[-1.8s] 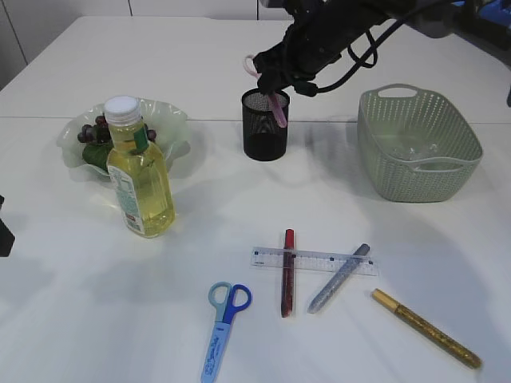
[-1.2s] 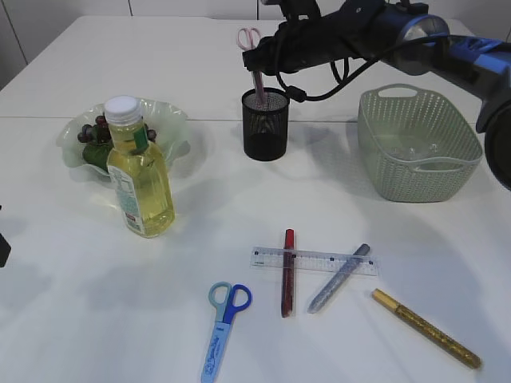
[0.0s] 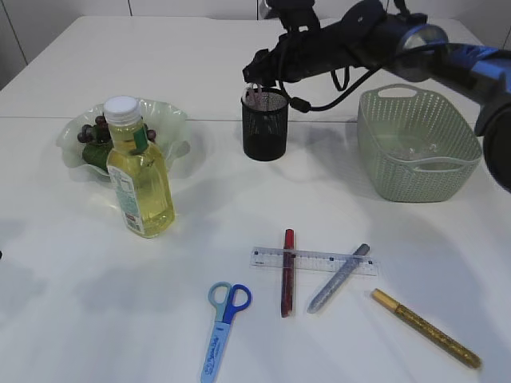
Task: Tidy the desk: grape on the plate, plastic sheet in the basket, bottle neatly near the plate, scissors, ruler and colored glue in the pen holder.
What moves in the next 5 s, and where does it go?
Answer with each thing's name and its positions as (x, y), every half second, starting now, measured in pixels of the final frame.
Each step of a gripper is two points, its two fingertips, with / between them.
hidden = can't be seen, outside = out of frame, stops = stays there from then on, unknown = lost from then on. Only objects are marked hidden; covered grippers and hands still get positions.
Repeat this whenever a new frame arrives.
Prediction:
blue scissors: (223, 324) (223, 324) (223, 324) (223, 324) (223, 324) (223, 324) (223, 324) (220, 325) (218, 327) (217, 329) (235, 330)
right gripper: (244, 73)/(255, 81) (306, 66)/(334, 63) (291, 51)/(324, 52) (247, 208)/(287, 201) (192, 307)/(236, 303) (190, 312)/(230, 309) (202, 319)/(240, 321) (203, 325)/(235, 326) (205, 331)/(230, 332) (207, 336)/(227, 337) (226, 337)/(246, 335)

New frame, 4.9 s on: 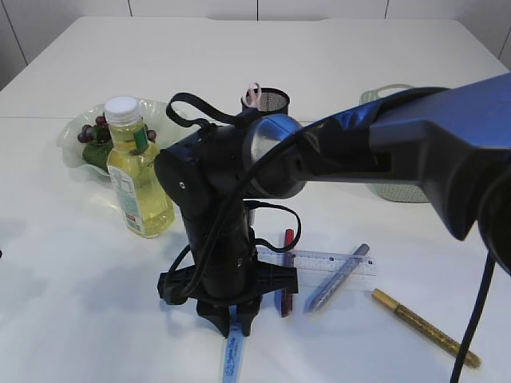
blue scissors: (235, 330) (238, 330) (227, 315) (218, 298) (233, 252) (275, 169) (275, 89) (273, 51) (272, 36) (271, 66) (268, 110)
right gripper: (226, 337)/(246, 335) (229, 337)/(249, 335) (218, 324)/(238, 320) (209, 309)/(229, 304) (224, 265)/(243, 263) (266, 183)/(284, 182) (268, 95)/(284, 97) (265, 52)/(277, 55) (259, 35)/(270, 39) (254, 50)/(266, 56) (253, 60)/(267, 69)

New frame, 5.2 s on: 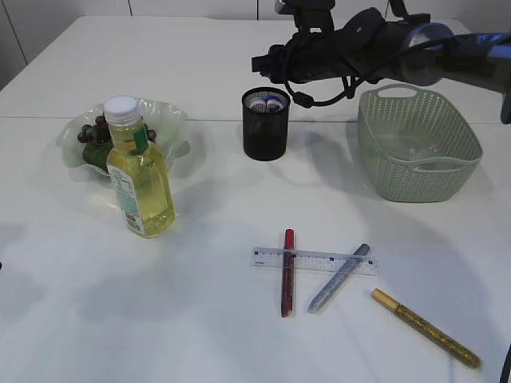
right gripper: (252, 63)/(267, 73) (302, 47)/(322, 49) (352, 25)/(378, 20) (360, 128)/(375, 133) (322, 202)/(332, 211) (306, 223)/(313, 233) (311, 230)/(317, 240) (312, 248)/(315, 262) (314, 258)/(315, 274) (313, 259)/(313, 276) (312, 260)/(311, 278)

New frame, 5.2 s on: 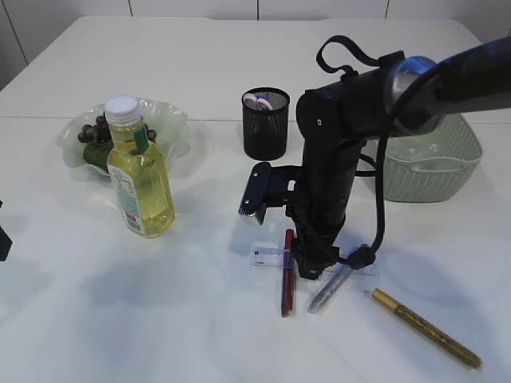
clear plastic ruler: (314, 261) (314, 260) (315, 258) (313, 237) (305, 192) (280, 84) (273, 37) (265, 35) (266, 81) (263, 107) (259, 114)
right gripper: (311, 260)/(310, 278) (312, 261)/(310, 278) (312, 260)/(311, 276) (309, 239)/(306, 253) (297, 194)/(296, 206) (265, 81)/(273, 91) (257, 31)/(263, 38) (252, 34)/(260, 41) (252, 52)/(263, 64) (256, 37)/(270, 50) (297, 53)/(321, 58)

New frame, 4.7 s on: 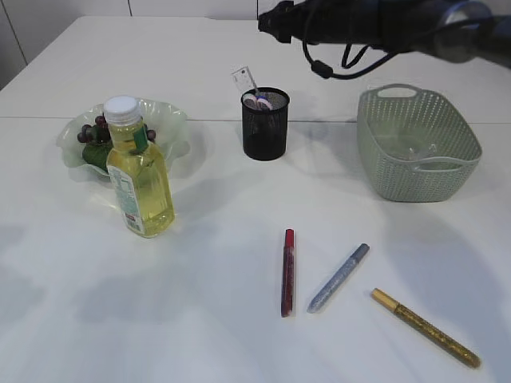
gold glitter glue pen: (426, 328) (426, 328) (426, 328) (426, 328) (426, 328) (426, 328) (426, 329) (425, 330) (422, 331) (382, 259) (318, 122)
right gripper: (259, 21)/(274, 34) (326, 78)/(355, 77) (346, 127)/(375, 128) (385, 235)/(403, 250) (400, 295)/(411, 316) (396, 303)/(403, 325) (397, 309)/(398, 332) (396, 311)/(393, 329) (395, 310)/(388, 327) (356, 237)/(357, 252) (300, 104)/(307, 115)

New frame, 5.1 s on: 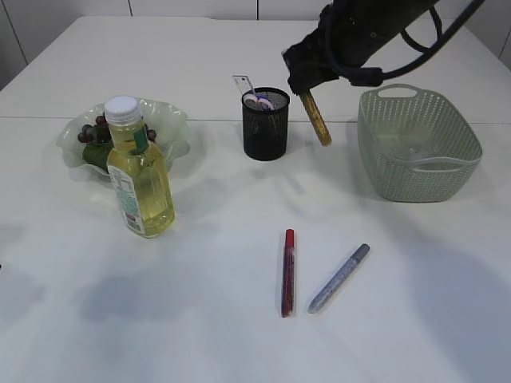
gold glitter glue pen: (307, 99) (282, 53) (277, 60) (272, 68) (259, 121) stops
right gripper: (291, 82)/(299, 93) (270, 36)/(276, 45) (264, 40)/(271, 48) (259, 44)/(267, 51) (256, 47)/(271, 60) (266, 47)/(282, 56) (314, 103)/(340, 99) (327, 165)/(356, 167) (340, 227)/(372, 236) (337, 237)/(367, 253) (335, 260)/(363, 277)

